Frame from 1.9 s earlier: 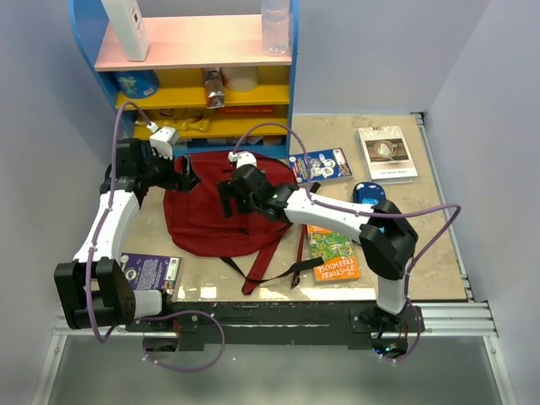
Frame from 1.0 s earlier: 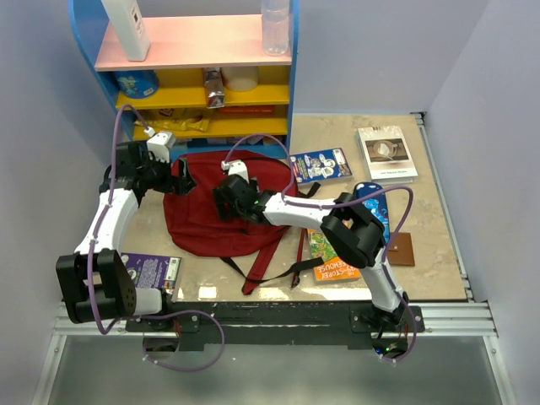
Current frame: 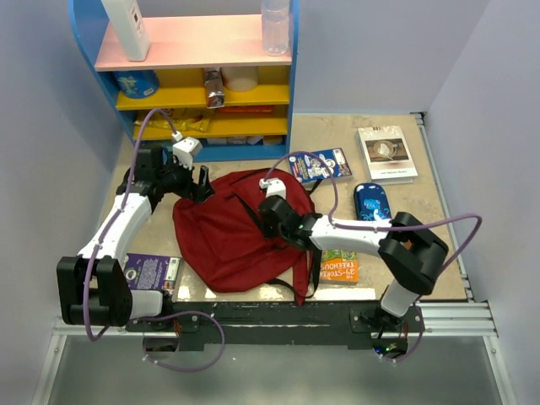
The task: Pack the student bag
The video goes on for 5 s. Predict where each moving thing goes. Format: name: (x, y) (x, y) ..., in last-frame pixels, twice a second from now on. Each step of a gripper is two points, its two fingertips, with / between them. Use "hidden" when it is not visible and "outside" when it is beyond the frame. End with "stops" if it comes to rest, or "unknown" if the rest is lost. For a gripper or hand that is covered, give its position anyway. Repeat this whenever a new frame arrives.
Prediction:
robot's left gripper: (193, 180)/(214, 191) (189, 197)/(209, 210) (187, 201)/(207, 213) (193, 205)/(197, 208) (194, 205)/(198, 206) (195, 203)/(199, 205) (196, 202)/(199, 204) (196, 202)/(199, 204) (196, 202)/(198, 204) (196, 200)/(196, 200) (192, 198)/(192, 198)
robot's right gripper: (265, 223)/(265, 223) (254, 220)/(272, 215) (232, 200)/(249, 192) (235, 212)/(245, 195) (227, 213)/(232, 195) (228, 210)/(231, 191) (228, 211)/(230, 197) (224, 203)/(224, 200) (225, 203)/(225, 203) (234, 204)/(234, 204) (243, 215)/(243, 215)

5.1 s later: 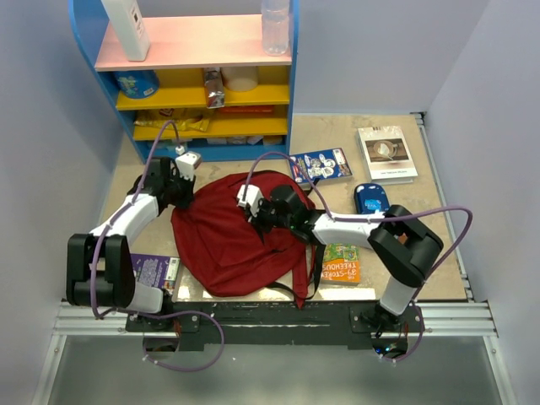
robot's left gripper: (192, 198)/(192, 198) (190, 195)/(190, 195) (191, 180)/(191, 180) (190, 179)/(194, 180) (198, 182)/(209, 189) (211, 197)/(220, 203) (220, 201)/(238, 219) (226, 197)/(249, 210) (228, 201)/(247, 214) (231, 208)/(252, 221) (239, 213)/(239, 213)
robot's right gripper: (246, 219)/(246, 219) (251, 233)/(251, 233) (255, 242)/(255, 242) (250, 250)/(253, 246) (241, 227)/(249, 218) (257, 216)/(262, 213) (259, 220)/(263, 217) (260, 226)/(262, 225) stops

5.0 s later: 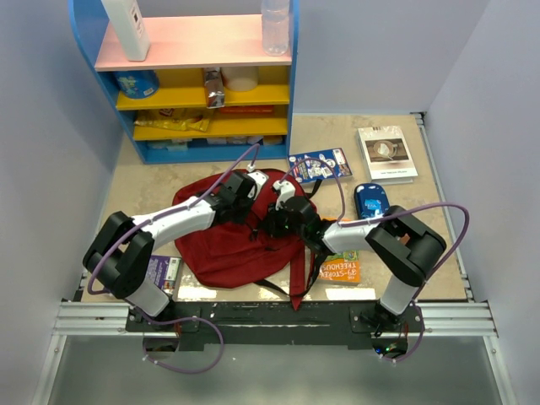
robot's left gripper: (239, 213)/(239, 213) (236, 206)/(236, 206) (237, 207)/(237, 207) (240, 204)/(240, 204) (241, 204)/(241, 204) (242, 204)/(242, 204) stops
robot's right gripper: (259, 225)/(261, 224) (277, 195)/(284, 194) (364, 202)/(387, 222) (406, 229)/(421, 255) (401, 233)/(417, 256) (405, 234)/(414, 248) (416, 227)/(416, 227) (403, 227)/(407, 234) (402, 230)/(405, 236) (405, 222)/(412, 233) (402, 234)/(410, 245)

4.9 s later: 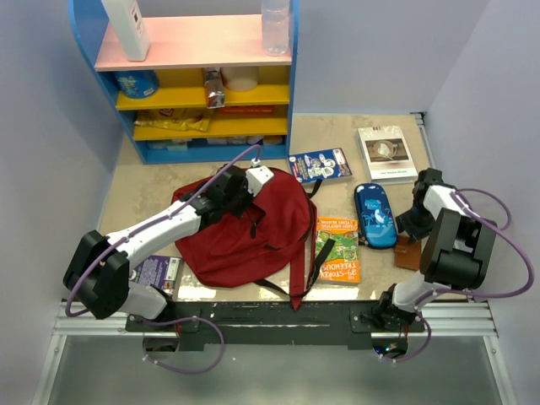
brown leather wallet: (408, 252) (410, 253) (411, 253) (411, 253) (411, 254) (414, 257) (414, 260) stops
robot's left gripper: (244, 201)/(244, 201) (245, 201)/(245, 201) (244, 199)/(244, 199) (244, 199)/(244, 199) (244, 198)/(244, 198) (245, 196)/(245, 196) (244, 196)/(244, 196) (236, 190)/(236, 190) (235, 184)/(235, 184) stops
robot's right gripper: (402, 233)/(410, 244) (407, 238)/(407, 238) (407, 236)/(407, 236) (409, 224)/(415, 232) (400, 230)/(416, 246) (406, 237)/(421, 253) (408, 243)/(422, 257) (406, 218)/(417, 233) (411, 210)/(425, 235) (425, 242)/(436, 266) (426, 246)/(433, 266)

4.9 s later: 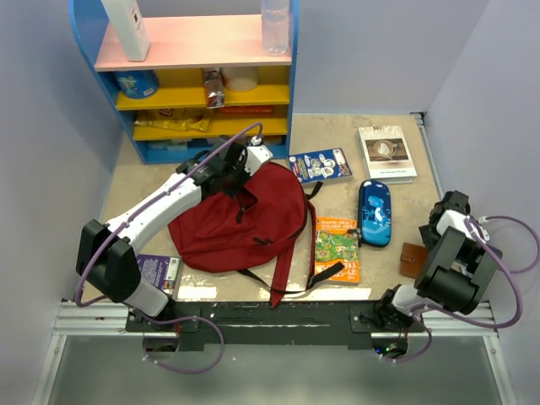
brown leather wallet: (414, 262) (396, 265) (388, 264) (374, 258) (367, 245) stops
blue pencil case: (375, 213) (375, 213) (374, 212) (371, 208) (368, 198) stops
robot's right gripper: (427, 244)/(435, 266) (406, 248)/(412, 261) (379, 249)/(383, 255) (364, 246)/(370, 251) (358, 228)/(364, 233) (345, 205)/(351, 211) (353, 203)/(358, 208) (370, 203)/(375, 208) (364, 241)/(379, 254) (365, 249)/(381, 262) (363, 250)/(375, 262)

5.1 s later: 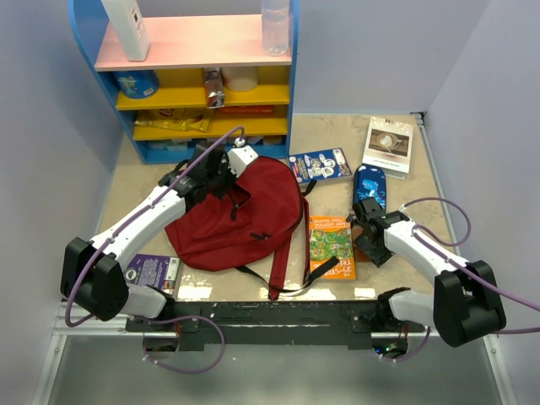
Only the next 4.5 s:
red backpack: (236, 215) (235, 214) (229, 211) (228, 210) (227, 210) stops
brown leather wallet: (367, 245) (364, 246) (345, 248) (341, 248) (339, 247) (334, 245) (330, 242) (330, 237) (330, 237) (332, 230)
orange and green book: (332, 247) (328, 247) (306, 242) (302, 241) (301, 241) (298, 239) stops
robot's right gripper: (363, 250)/(375, 262) (355, 252)/(357, 254) (324, 246)/(333, 251) (336, 246)/(354, 262) (343, 243)/(359, 261) (334, 233)/(345, 248) (329, 241)/(338, 253) (323, 238)/(333, 249) (318, 235)/(328, 245) (327, 238)/(328, 239)

